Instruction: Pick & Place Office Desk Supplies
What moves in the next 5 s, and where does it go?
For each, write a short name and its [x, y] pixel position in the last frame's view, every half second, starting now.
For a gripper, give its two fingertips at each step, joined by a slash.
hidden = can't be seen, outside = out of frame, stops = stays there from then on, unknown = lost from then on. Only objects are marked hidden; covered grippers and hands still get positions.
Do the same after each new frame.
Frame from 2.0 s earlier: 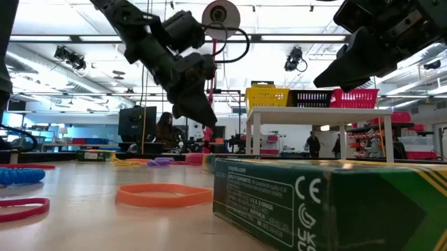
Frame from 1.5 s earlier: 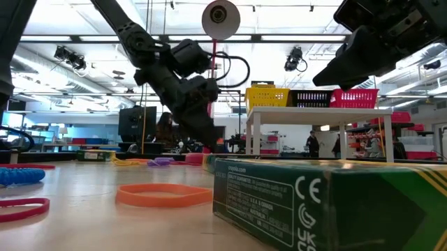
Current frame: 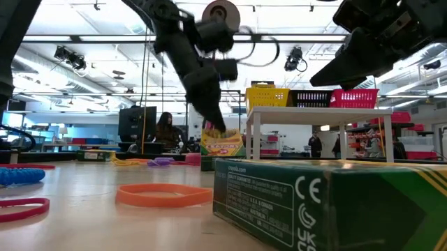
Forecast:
yellow and green crayon box: [223, 149] [230, 137] [236, 128] [237, 126] [239, 125] [242, 125] [237, 132] [232, 138] stops
robot's left gripper: [223, 129]/[223, 129] [237, 106]/[237, 106] [233, 103]/[233, 103] [235, 98]/[235, 98] [235, 95]/[236, 98] [217, 97]/[221, 99] [188, 102]/[190, 99] [193, 132]/[195, 130] [196, 126]/[198, 125] [171, 106]/[171, 106] [171, 105]/[171, 104]
robot's right gripper: [312, 82]/[312, 82] [299, 110]/[300, 115] [275, 106]/[278, 116] [246, 119]/[251, 130] [230, 124]/[231, 127] [235, 125]/[236, 126] [230, 132]/[231, 133] [224, 140]/[226, 140] [225, 139]/[231, 140] [246, 125]/[253, 125] [265, 82]/[269, 88]

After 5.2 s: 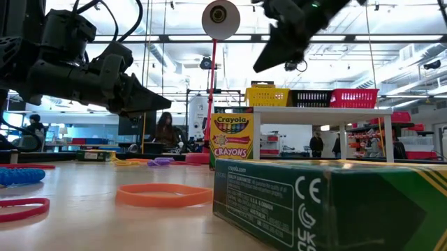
yellow and green crayon box: [232, 139] [232, 139] [232, 139] [241, 121] [259, 75] [268, 63] [268, 68] [267, 75] [266, 77] [265, 84] [263, 88]
robot's right gripper: [255, 69]/[255, 70] [230, 92]/[234, 98] [232, 122]/[236, 124] [247, 83]/[247, 84] [265, 37]/[264, 38] [273, 53]/[272, 53] [274, 58]/[273, 58] [271, 68]/[269, 68] [269, 69]/[268, 69] [268, 76]/[267, 76] [265, 80]/[264, 79]

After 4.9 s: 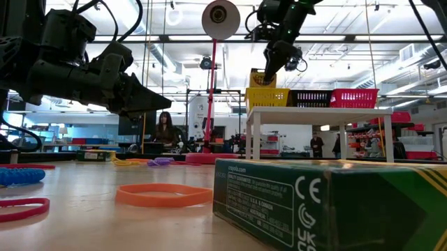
robot's left gripper: [171, 105]/[171, 104] [171, 105]/[171, 104] [171, 105]/[171, 104] [171, 105]/[171, 104] [171, 105]/[171, 104] [171, 105]/[171, 104] [177, 93]/[178, 92] [186, 100]/[186, 98] [171, 113]/[171, 111] [140, 129]/[141, 129] [120, 150]/[124, 150]
robot's right gripper: [265, 80]/[264, 79] [265, 81]/[264, 81] [267, 83]/[266, 82] [266, 82]/[264, 80] [269, 59]/[269, 58] [263, 65]/[263, 65] [280, 79]/[280, 79] [285, 83]/[285, 83] [291, 80]/[291, 80] [302, 93]/[302, 94] [303, 90]/[302, 90]

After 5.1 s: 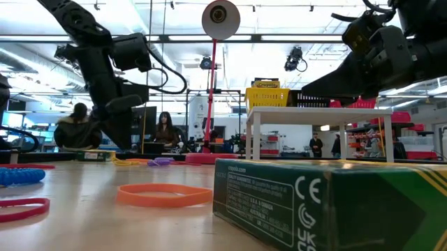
yellow rubber band: [126, 162] [126, 162] [124, 162] [174, 140] [224, 119] [235, 128] [237, 130] [242, 122] [242, 114] [245, 104] [266, 63]
robot's left gripper: [124, 148]/[129, 148] [127, 159]/[133, 160] [128, 160]/[129, 161] [167, 120]/[168, 120] [228, 101]/[228, 101] [235, 110]/[236, 109] [236, 108]/[236, 108] [240, 101]/[240, 101] [234, 105]/[235, 97] [202, 122]/[204, 116] [185, 127]/[188, 124]
robot's right gripper: [303, 90]/[302, 90] [302, 87]/[302, 88] [302, 85]/[302, 85] [303, 87]/[303, 88] [283, 96]/[282, 100] [254, 107]/[253, 107] [246, 100]/[246, 103] [246, 89]/[245, 91] [245, 85]/[245, 85] [249, 91]/[249, 91] [267, 46]/[267, 46]

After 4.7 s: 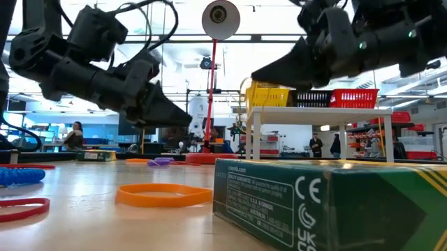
yellow rubber band: [247, 98] [279, 39] hidden hidden hidden hidden hidden hidden hidden hidden hidden
robot's right gripper: [253, 76]/[253, 76] [280, 21]/[280, 21] [293, 22]/[293, 22] [300, 73]/[300, 73] [295, 90]/[299, 90] [289, 71]/[297, 72] [283, 46]/[283, 47] [270, 63]/[270, 63] [256, 119]/[256, 119] [278, 174]/[272, 178] [273, 182]/[270, 181]

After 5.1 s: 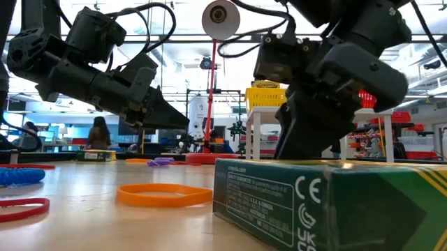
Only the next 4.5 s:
green spiral hair tie: hidden [277, 166] [270, 132] [295, 54] [319, 58] [339, 86] hidden hidden hidden hidden
robot's right gripper: [279, 180]/[275, 179] [283, 177]/[279, 173] [271, 132]/[270, 132] [295, 55]/[295, 56] [319, 58]/[319, 58] [338, 86]/[338, 85] [342, 97]/[345, 96] [334, 88]/[338, 87] [301, 75]/[301, 75] [293, 59]/[293, 59]

